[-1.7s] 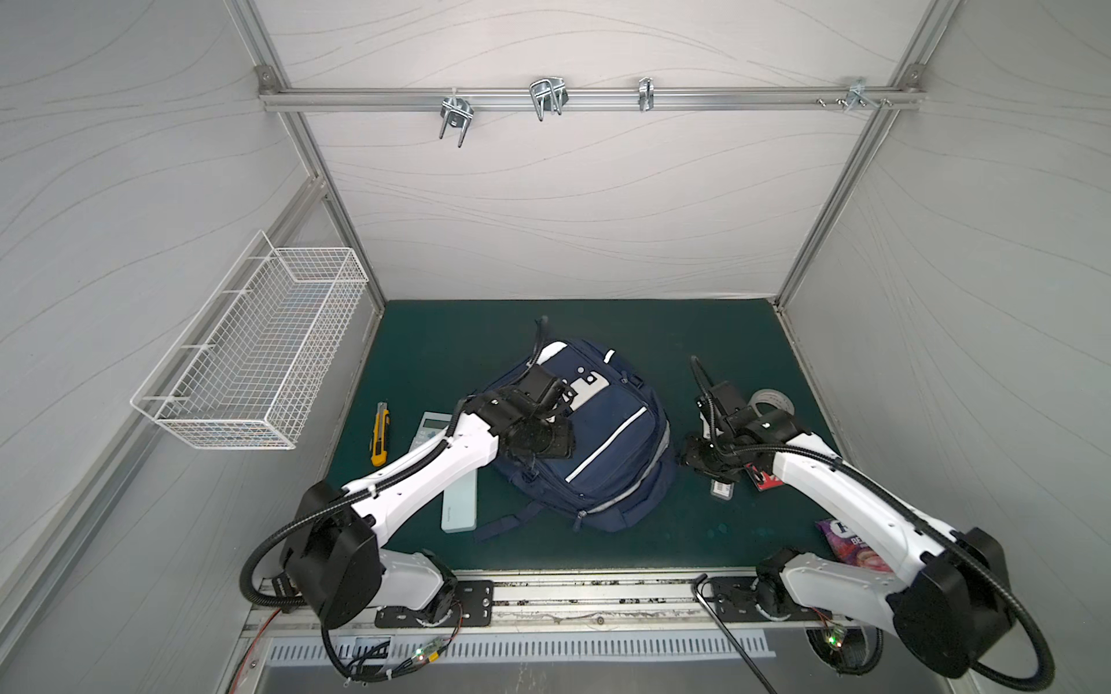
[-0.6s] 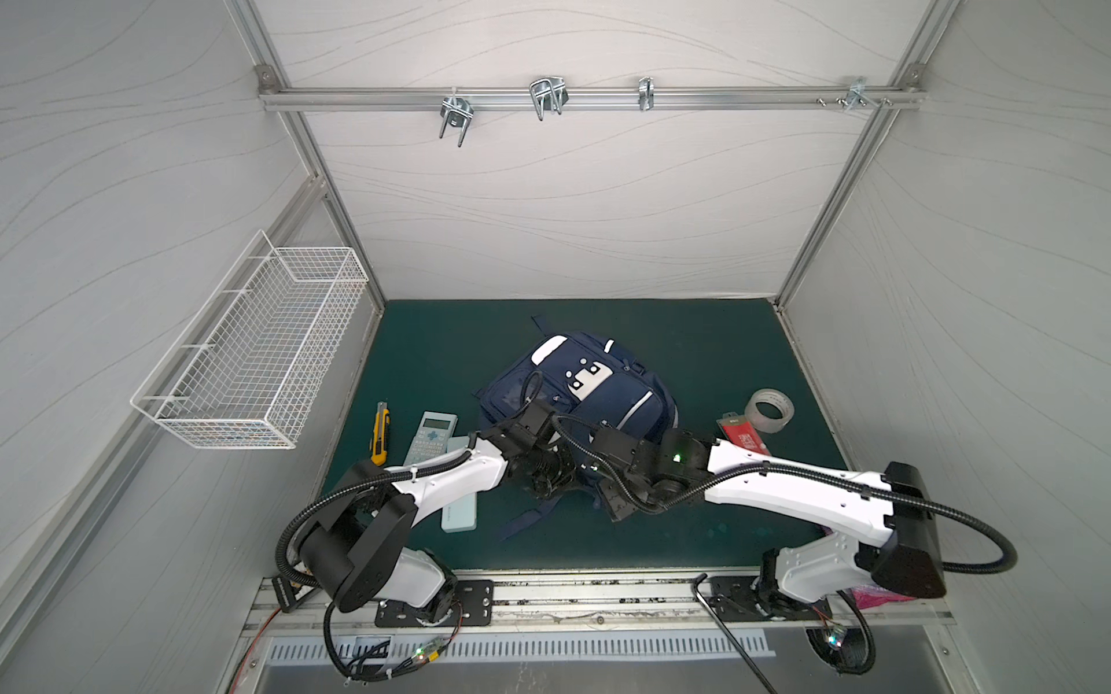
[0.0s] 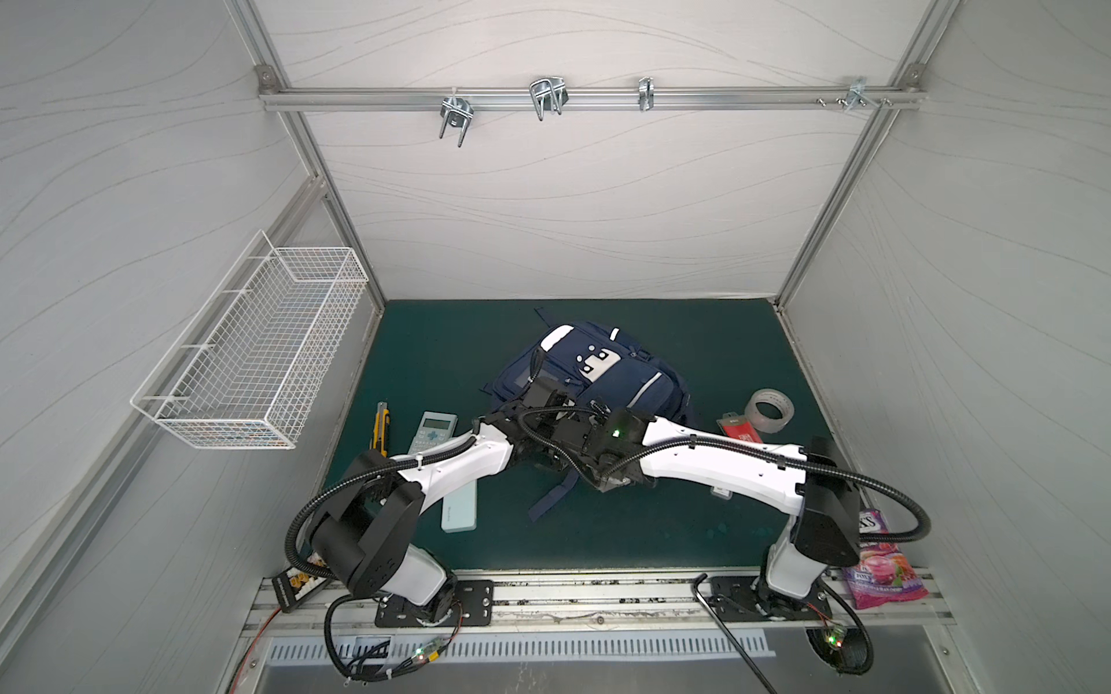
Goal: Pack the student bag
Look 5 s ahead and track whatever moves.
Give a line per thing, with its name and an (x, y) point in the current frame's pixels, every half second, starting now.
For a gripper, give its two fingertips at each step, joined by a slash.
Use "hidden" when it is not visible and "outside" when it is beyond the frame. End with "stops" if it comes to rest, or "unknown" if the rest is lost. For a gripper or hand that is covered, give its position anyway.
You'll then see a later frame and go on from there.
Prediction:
left gripper: (571, 458)/(562, 463) (572, 457)/(563, 462) (573, 456)/(564, 462) (570, 450)/(562, 456) (561, 442)/(554, 447) (525, 411)/(519, 416) (524, 437)/(514, 452) (540, 459)/(528, 481) (549, 456)/(540, 471) (534, 451)/(526, 459) (516, 446)/(509, 453)
right gripper: (597, 491)/(588, 481) (597, 489)/(589, 480) (597, 488)/(590, 479) (614, 483)/(607, 474) (636, 474)/(629, 466) (631, 467)/(624, 456) (603, 470)/(599, 457) (583, 473)/(581, 460) (594, 475)/(589, 464) (616, 463)/(612, 453) (638, 447)/(634, 437)

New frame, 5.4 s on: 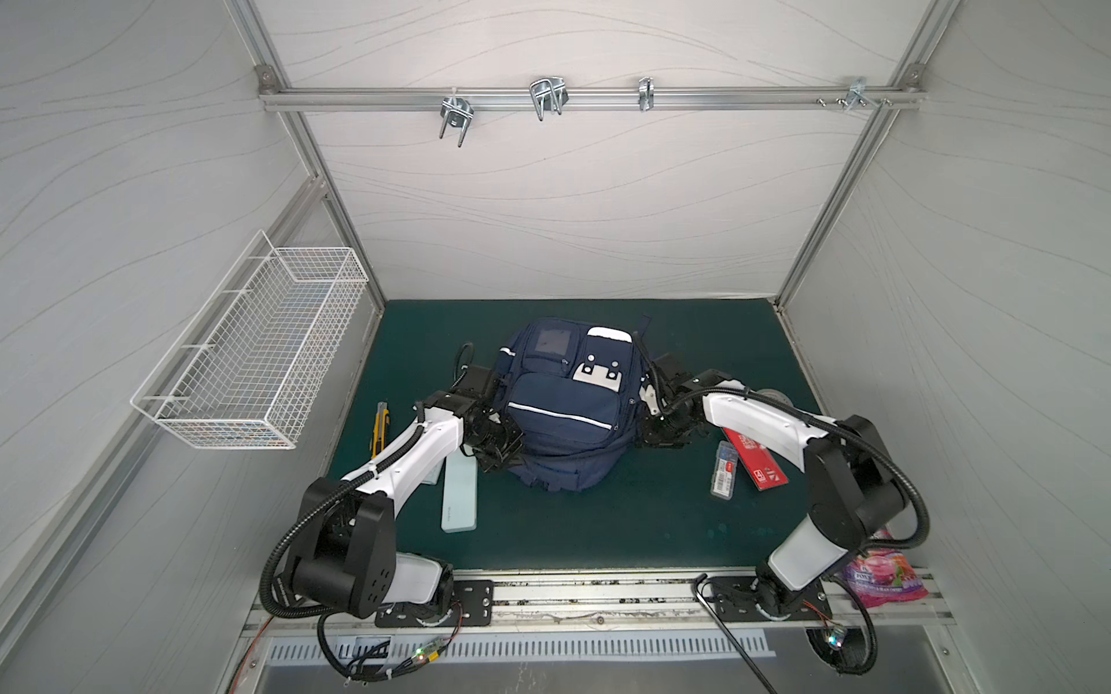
left gripper: (523, 453)/(516, 460) (536, 401)/(517, 425) (548, 399)/(531, 420) (560, 398)/(544, 416) (563, 400)/(548, 413) (552, 404)/(540, 414) stops
right gripper: (641, 442)/(637, 434) (644, 408)/(642, 396) (647, 398)/(645, 386) (651, 389)/(648, 377) (651, 386)/(647, 375) (646, 394)/(643, 384) (649, 403)/(645, 392) (647, 407)/(643, 397) (644, 419)/(641, 408) (642, 430)/(638, 420) (638, 436)/(635, 426)

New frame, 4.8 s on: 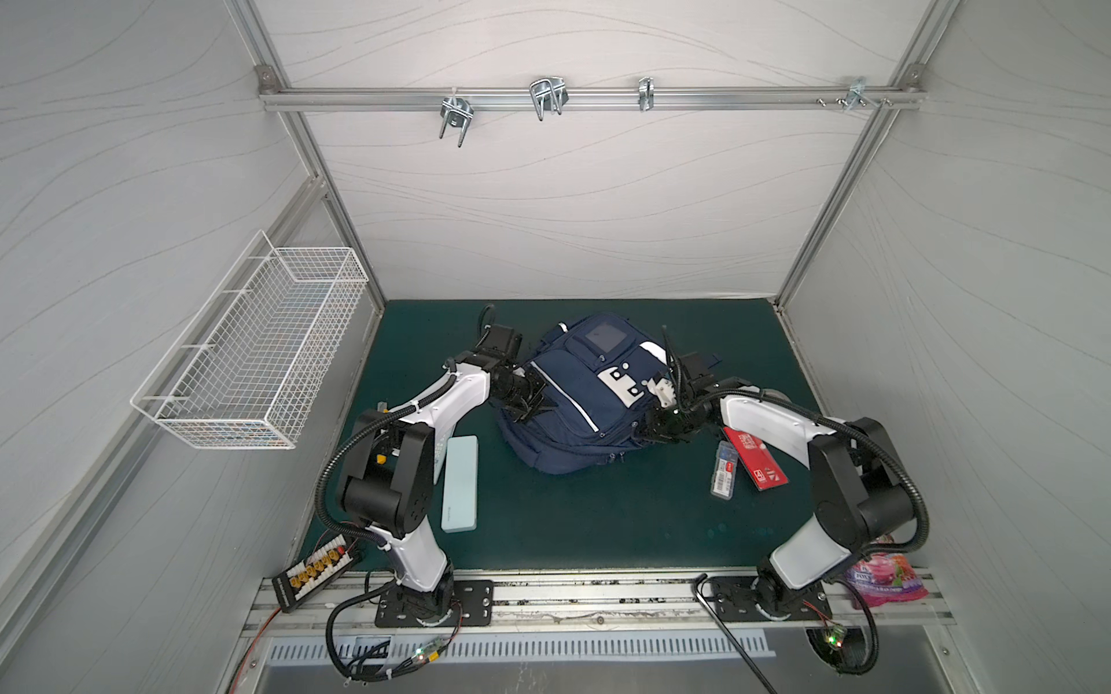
right gripper: (641, 437)/(637, 427) (634, 434)/(631, 424) (633, 435)/(629, 425) (632, 434)/(628, 424) (635, 437)/(632, 426) (627, 444)/(626, 433) (611, 435)/(607, 423) (617, 447)/(611, 439) (621, 438)/(614, 431) (624, 425)/(617, 418) (625, 425)/(618, 418)

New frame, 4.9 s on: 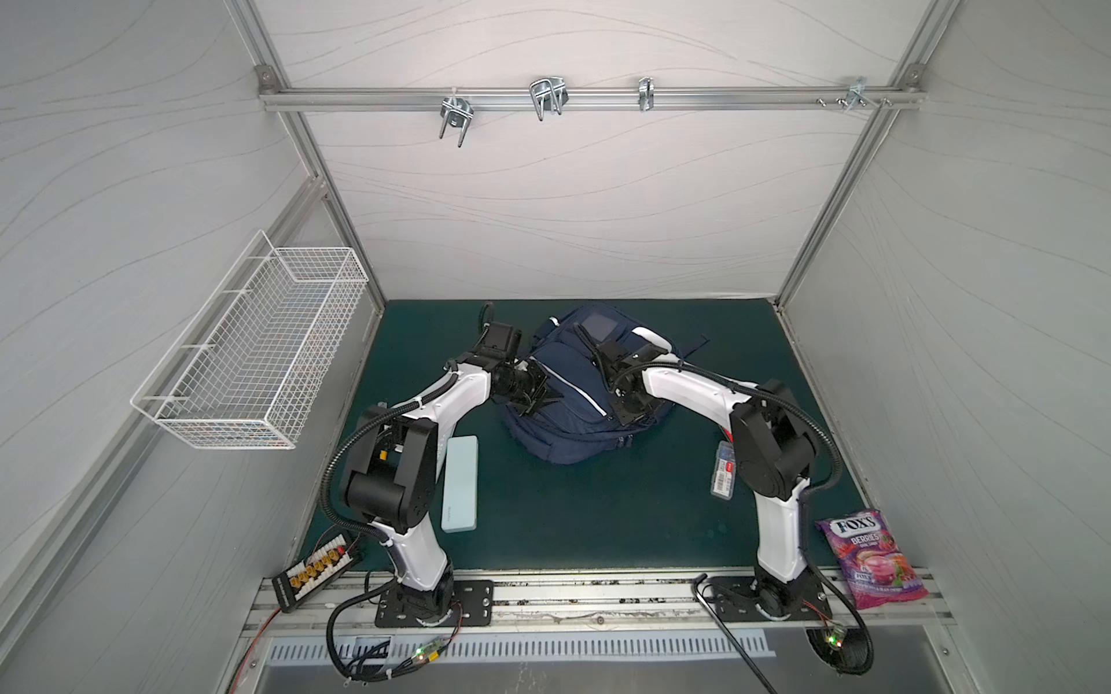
left gripper: (559, 394)/(547, 403) (559, 394)/(547, 403) (560, 395)/(548, 404) (559, 392)/(548, 402) (542, 379)/(533, 392) (542, 375)/(534, 388) (545, 381)/(535, 391) (538, 384)/(527, 395) (539, 382)/(529, 395) stops

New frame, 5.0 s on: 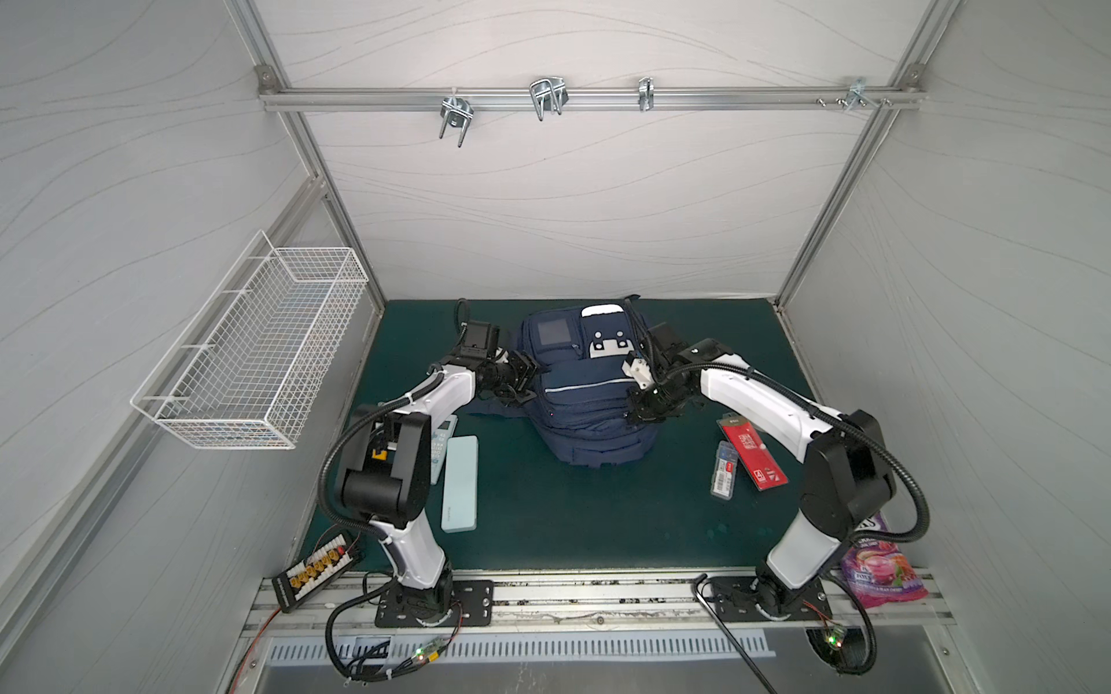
light blue pencil case: (460, 482) (460, 482) (460, 482) (460, 482) (460, 482) (464, 483) (477, 470) (518, 420) (554, 391) (567, 396) (574, 404)
left gripper: (543, 376)/(536, 392) (558, 378)/(549, 387) (556, 382)/(546, 394) (552, 379)/(542, 391) (511, 430)/(479, 450) (485, 464)/(441, 485) (492, 450)/(452, 467) (527, 401)/(496, 421) (562, 371)/(536, 392) (577, 376)/(550, 395) (584, 385)/(556, 402)
right gripper: (632, 423)/(627, 413) (624, 427)/(619, 416) (581, 424)/(575, 414) (566, 422)/(559, 410) (604, 425)/(600, 404) (630, 428)/(629, 401) (626, 433)/(625, 406) (609, 430)/(612, 405) (606, 424)/(610, 399) (594, 422)/(600, 397) (577, 423)/(586, 399)

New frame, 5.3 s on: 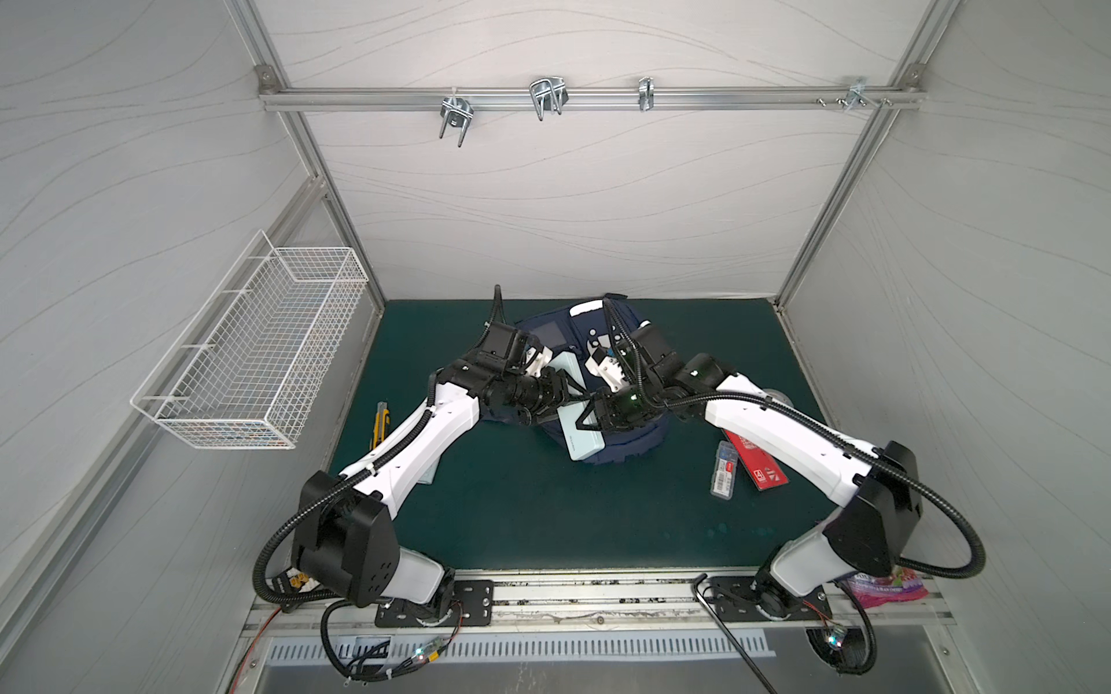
navy blue backpack: (587, 378) (587, 378) (587, 378) (587, 378) (585, 377) (588, 378) (600, 395) (605, 404) (597, 409) (591, 409) (587, 409)
light blue pencil case: (576, 406) (627, 409) (690, 413) (710, 426) (713, 430) (703, 419) (675, 417) (627, 423) hidden hidden hidden
left gripper: (585, 387)/(557, 404) (592, 393)/(569, 403) (605, 400)/(587, 402) (635, 417)/(618, 420) (634, 413)/(623, 414) (628, 390)/(619, 390) (622, 385)/(614, 386) (609, 395)/(601, 398) (606, 397)/(597, 401) (576, 400)/(565, 406) (536, 404)/(522, 413)
right gripper: (578, 427)/(587, 403) (626, 429)/(639, 407) (685, 434)/(702, 414) (704, 445)/(723, 426) (706, 449)/(725, 430) (698, 438)/(718, 422) (674, 432)/(692, 418) (632, 427)/(645, 413) (621, 424)/(629, 410) (638, 424)/(645, 409) (661, 425)/(669, 409)

